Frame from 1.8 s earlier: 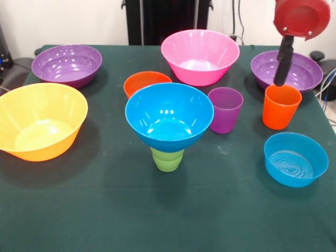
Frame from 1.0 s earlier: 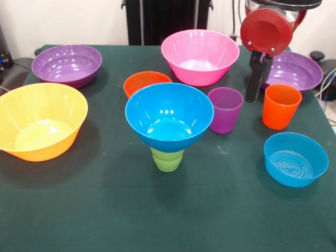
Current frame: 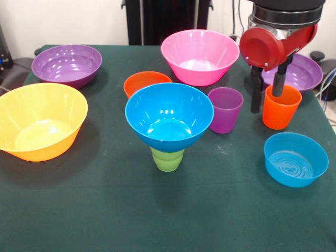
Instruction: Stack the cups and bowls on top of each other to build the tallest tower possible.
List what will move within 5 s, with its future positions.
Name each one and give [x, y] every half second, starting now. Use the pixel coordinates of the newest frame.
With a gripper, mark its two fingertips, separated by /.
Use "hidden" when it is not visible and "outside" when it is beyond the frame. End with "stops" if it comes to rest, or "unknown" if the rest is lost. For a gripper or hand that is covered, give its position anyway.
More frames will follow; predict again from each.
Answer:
robot gripper: [255, 111]/[277, 94] [253, 111]/[275, 94] [237, 110]/[258, 93] [234, 111]/[253, 96] [237, 111]/[255, 95] [246, 101]/[262, 86] [259, 99]/[273, 84] [261, 103]/[274, 88] [261, 106]/[275, 92] [250, 110]/[264, 97] [248, 112]/[261, 99]

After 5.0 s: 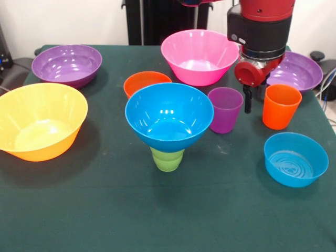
robot gripper: [248, 112]/[261, 99] [249, 112]/[263, 99] [250, 108]/[265, 95] [254, 102]/[268, 89] [260, 99]/[274, 86] [270, 102]/[282, 89] [277, 105]/[289, 92] [280, 106]/[291, 93] [278, 108]/[288, 95] [270, 111]/[280, 99] [263, 112]/[273, 101]

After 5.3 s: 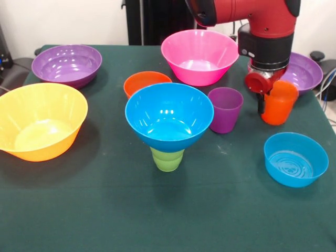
orange cup: [279, 102] [275, 101] [269, 92] [257, 71] [250, 52] [227, 45] [205, 44] [188, 46] [170, 56] [161, 71] [171, 80]
robot gripper: [261, 112]/[270, 101] [262, 112]/[268, 105] [258, 104]/[263, 96] [244, 83]/[251, 75] [234, 64]/[242, 55] [209, 57]/[218, 49] [185, 57]/[195, 48] [166, 58]/[177, 50] [147, 69]/[159, 61] [139, 83]/[150, 76] [150, 94]/[160, 85]

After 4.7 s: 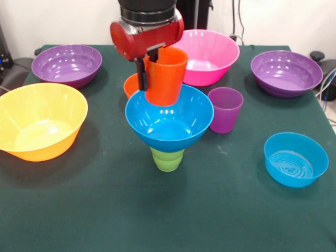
orange cup: [165, 76] [175, 83] [177, 86] [171, 89] [173, 90] [177, 92] [180, 93] [178, 96] [176, 100] [176, 102] [176, 104]
robot gripper: [143, 89]/[154, 81] [154, 97]/[164, 88] [157, 100]/[166, 92] [152, 103]/[162, 94] [154, 104]/[164, 96] [159, 106]/[168, 97] [162, 107]/[171, 99] [159, 110]/[169, 102] [158, 114]/[168, 106] [158, 117]/[167, 108] [157, 118]/[167, 109]

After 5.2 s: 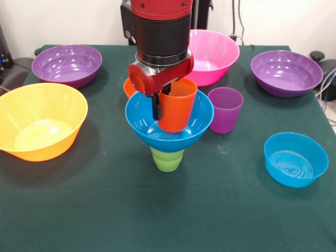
orange cup: [176, 104] [176, 106] [177, 106] [177, 106] [178, 107] [175, 109] [174, 111] [172, 112] [172, 112] [173, 107] [173, 105]
robot gripper: [157, 119]/[167, 110] [158, 120]/[167, 111] [159, 120]/[168, 111] [159, 121]/[169, 112] [160, 121]/[169, 112] [157, 123]/[166, 114] [155, 125]/[164, 116] [153, 127]/[163, 118] [153, 126]/[163, 117] [153, 122]/[163, 113] [154, 120]/[163, 112]

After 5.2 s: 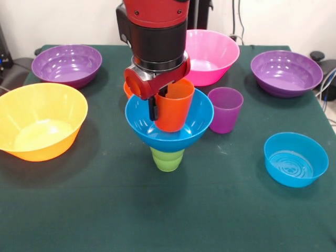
orange cup: [173, 104] [173, 105] [173, 105] [173, 105] [174, 105] [175, 105] [178, 106] [182, 106] [184, 106] [184, 107] [181, 108]
robot gripper: [154, 119]/[163, 111] [154, 120]/[163, 112] [154, 120]/[163, 112] [155, 120]/[164, 112] [155, 120]/[165, 112] [156, 120]/[166, 112] [159, 121]/[168, 113] [163, 121]/[172, 113] [165, 122]/[174, 114] [165, 122]/[174, 114] [162, 123]/[171, 115]

